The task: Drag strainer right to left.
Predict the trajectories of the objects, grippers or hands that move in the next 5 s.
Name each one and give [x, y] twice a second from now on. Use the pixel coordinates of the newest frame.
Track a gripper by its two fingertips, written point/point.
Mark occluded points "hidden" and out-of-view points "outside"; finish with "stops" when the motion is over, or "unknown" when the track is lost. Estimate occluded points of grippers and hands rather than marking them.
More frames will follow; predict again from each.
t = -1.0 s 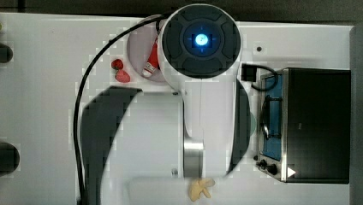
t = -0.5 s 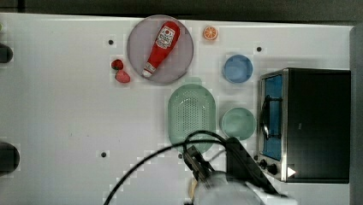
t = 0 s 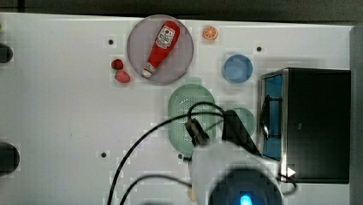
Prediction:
green oval strainer: [192, 119] [192, 119] [192, 119] [186, 120] [177, 121] [164, 122] [139, 122] [117, 122] [102, 120] [93, 118] [72, 117]
gripper: [213, 165]/[195, 131] [198, 146]/[188, 121] [191, 137]/[187, 113] [174, 135]/[170, 113] [166, 137]/[162, 115] [147, 138]/[145, 115] [123, 141]/[122, 118] [101, 138]/[101, 115] [84, 135]/[84, 112] [76, 131]/[77, 108] [68, 131]/[69, 109]

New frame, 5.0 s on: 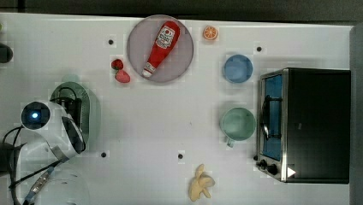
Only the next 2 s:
green oval strainer: [71, 117] [82, 118] stops
gripper: [68, 131]/[69, 109] [75, 135]/[73, 112] [105, 112]/[90, 83] [254, 104]/[236, 64] [265, 114]/[245, 79]

